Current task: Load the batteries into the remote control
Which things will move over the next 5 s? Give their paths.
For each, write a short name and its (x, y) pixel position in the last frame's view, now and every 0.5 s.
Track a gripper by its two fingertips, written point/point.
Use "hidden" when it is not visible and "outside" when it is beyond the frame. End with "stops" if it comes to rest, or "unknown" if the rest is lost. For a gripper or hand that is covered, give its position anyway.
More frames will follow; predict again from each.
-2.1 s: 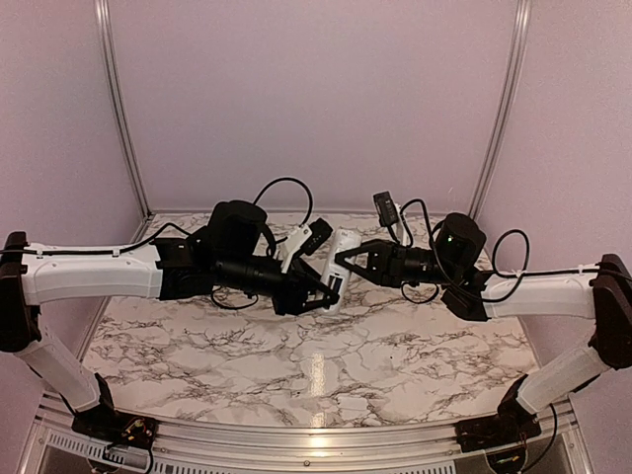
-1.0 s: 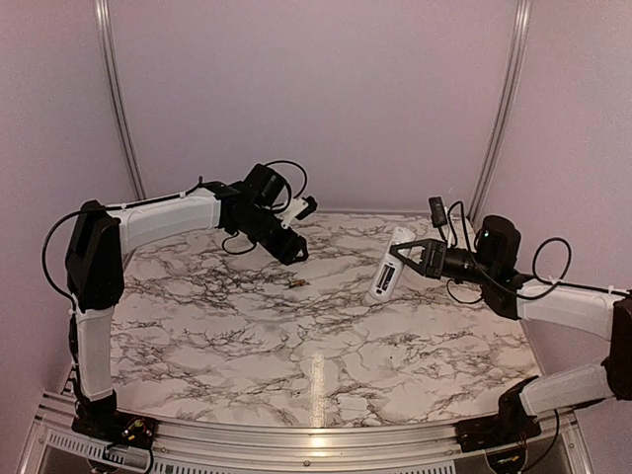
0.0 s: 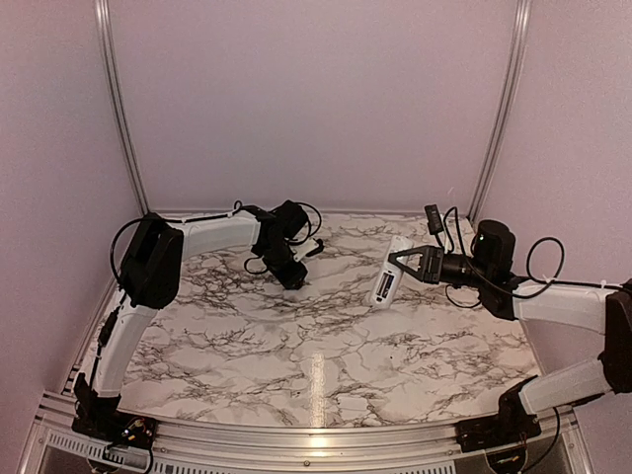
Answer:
white remote control: (390, 273) (390, 273) (388, 284) (380, 302) (366, 312) (353, 319) (344, 320) stops
black and copper battery: (297, 283) (297, 283) hidden hidden (314, 323) (331, 316) (337, 324) (335, 325) (334, 327) stops
black and copper battery: (387, 286) (387, 287) (385, 297) (378, 314) (363, 323) (350, 328) (341, 326) (339, 326) (338, 328) stops
left gripper: (293, 289)/(303, 284) (289, 292)/(296, 288) (278, 311)/(283, 308) (283, 330)/(288, 326) (312, 332)/(317, 326) (327, 325)/(332, 319) (331, 335)/(335, 329) (331, 337)/(336, 330) (333, 329)/(341, 320) (329, 311)/(336, 295) (303, 300)/(282, 263)
right gripper: (387, 259)/(391, 255) (387, 259)/(391, 255) (385, 269)/(389, 265) (378, 286)/(381, 282) (364, 296)/(367, 292) (351, 301)/(354, 297) (343, 300)/(346, 296) (340, 301)/(344, 297) (340, 301)/(343, 297) stops

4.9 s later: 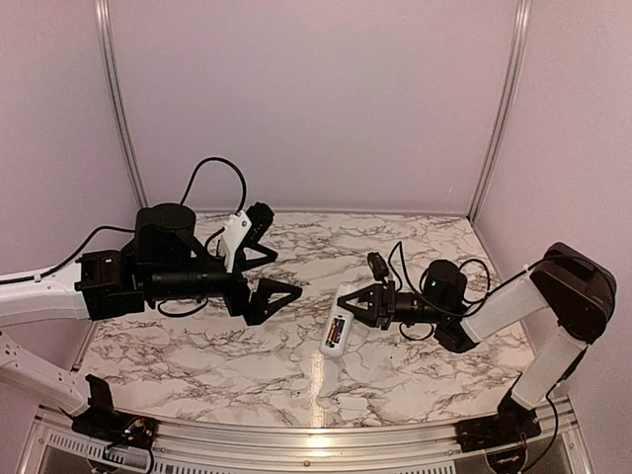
white remote control: (340, 320) (340, 323) (340, 323) (340, 323) (340, 325) (341, 327) (342, 329) (344, 330) (346, 325) (346, 314) (347, 304)
black and copper battery: (333, 330) (334, 334) hidden hidden hidden hidden hidden hidden (339, 334) (340, 326) (341, 316)
black and copper battery: (338, 332) (339, 335) hidden hidden hidden hidden hidden hidden (344, 336) (345, 327) (346, 317)
left gripper: (301, 291)/(278, 255) (314, 341)/(301, 305) (327, 359)/(316, 329) (331, 357)/(325, 338) (334, 351)/(330, 342) (335, 349)/(333, 342) (337, 350)/(336, 343) (338, 350)/(338, 344) (332, 334)/(329, 329) (324, 313)/(322, 309) (343, 319)/(341, 315)
right gripper: (337, 302)/(340, 298) (336, 304)/(339, 300) (336, 304)/(339, 300) (335, 305)/(339, 301) (336, 308)/(339, 304) (337, 309)/(340, 305) (339, 310)/(342, 307) (342, 313)/(345, 309) (343, 307)/(346, 303) (342, 298)/(345, 294) (342, 287)/(346, 283)

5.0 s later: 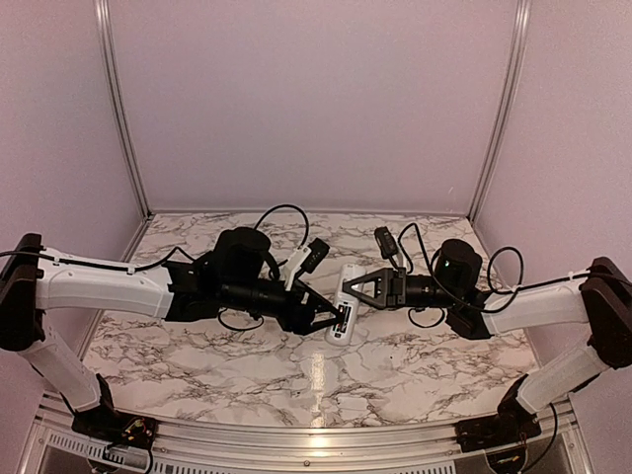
white remote control: (347, 304) (348, 302) (369, 294) (377, 301) (369, 309) (363, 310) (345, 323) (333, 332) hidden hidden hidden
black and copper battery: (341, 316) (341, 314) (362, 305) (370, 310) hidden hidden hidden hidden hidden hidden hidden
black and copper battery: (346, 317) (346, 315) (367, 306) (375, 311) hidden hidden hidden hidden hidden hidden hidden
left gripper: (343, 319)/(341, 315) (344, 320)/(342, 315) (337, 325)/(335, 321) (363, 330)/(348, 314) (382, 321)/(359, 317) (374, 322)/(353, 318) (348, 338)/(331, 332) (335, 353)/(319, 347) (338, 365)/(322, 359) (340, 377)/(325, 371) (343, 390)/(328, 384)
right gripper: (342, 287)/(346, 283) (343, 285)/(347, 281) (366, 278)/(370, 274) (374, 285)/(378, 281) (368, 295)/(371, 291) (363, 294)/(366, 290) (374, 285)/(377, 280) (384, 279)/(387, 276) (389, 282)/(391, 278) (393, 285)/(396, 281) (398, 287)/(400, 283)

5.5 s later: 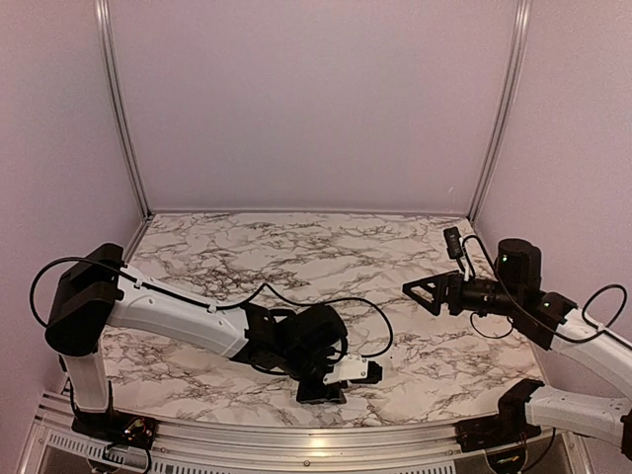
white battery cover: (353, 403) (349, 400) (346, 396) (342, 393) (342, 392) (343, 392) (347, 387) (345, 374) (329, 360) (322, 360) (321, 359)
left gripper: (346, 401)/(331, 395) (343, 396)/(330, 389) (341, 391)/(330, 384) (338, 385)/(330, 378) (344, 396)/(333, 390) (341, 403)/(335, 396) (344, 399)/(340, 395) (338, 389)/(337, 385) (312, 376)/(317, 369) (300, 376)/(306, 368) (298, 375)/(304, 366)
right gripper: (402, 289)/(404, 285) (402, 291)/(404, 287) (401, 293)/(403, 288) (401, 295)/(403, 290) (402, 295)/(403, 290) (405, 291)/(407, 287) (405, 291)/(407, 287) (400, 300)/(397, 287) (390, 318)/(370, 279) (355, 349)/(334, 315) (339, 361)/(323, 338)

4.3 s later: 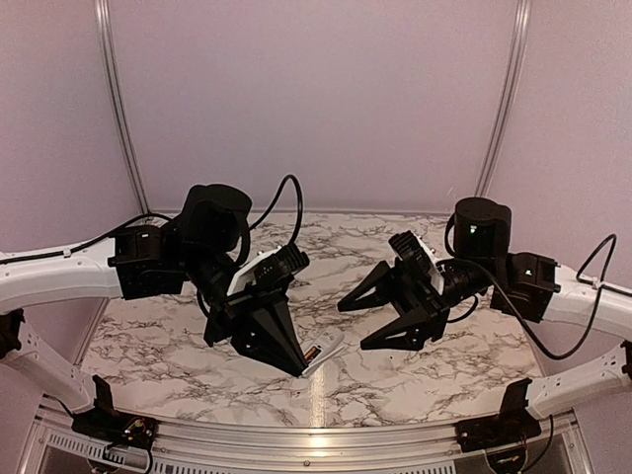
white battery cover: (323, 360) (322, 359) (322, 355) (321, 352) (318, 347) (312, 322) (310, 336) (307, 340) (308, 346) (321, 377) (321, 374)
left gripper: (301, 376)/(306, 368) (299, 376)/(305, 367) (298, 373)/(304, 364) (287, 374)/(315, 353) (277, 366)/(324, 327) (273, 303)/(274, 252) (290, 345)/(282, 305) (300, 349)/(295, 329) (301, 352)/(300, 344) (315, 388)/(313, 382) (317, 386)/(314, 380)
right gripper: (360, 345)/(338, 306) (345, 357)/(327, 329) (335, 365)/(324, 346) (332, 363)/(331, 347) (330, 356)/(333, 343) (321, 333)/(327, 321) (318, 343)/(319, 337) (316, 345)/(318, 338) (333, 330)/(330, 322) (342, 298)/(339, 293) (337, 295)/(335, 291)

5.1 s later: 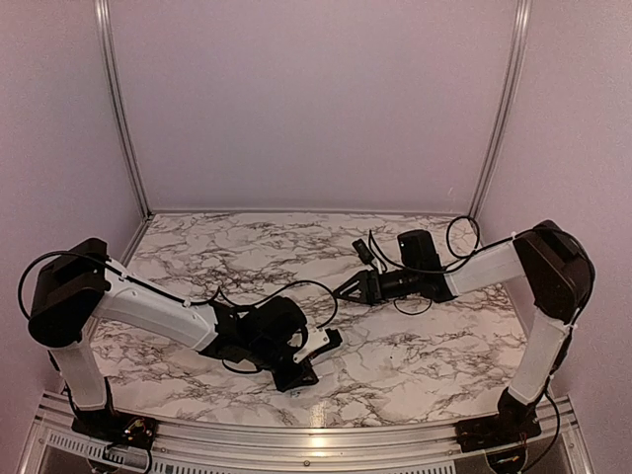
white battery cover: (320, 370) (315, 358) (313, 348) stops
left gripper: (317, 382)/(314, 376) (311, 372)/(308, 365) (305, 358)/(304, 351) (304, 357)/(305, 351) (302, 357)/(305, 351) (301, 357)/(306, 351) (298, 353)/(305, 348) (277, 335)/(283, 330) (276, 333)/(282, 328) stops
right gripper: (335, 296)/(333, 292) (337, 300)/(335, 296) (343, 303)/(341, 299) (347, 309)/(345, 305) (352, 315)/(350, 311) (355, 319)/(353, 315) (353, 320)/(351, 316) (337, 325)/(335, 321) (307, 336)/(305, 332) (298, 348)/(295, 345) (302, 348)/(299, 344)

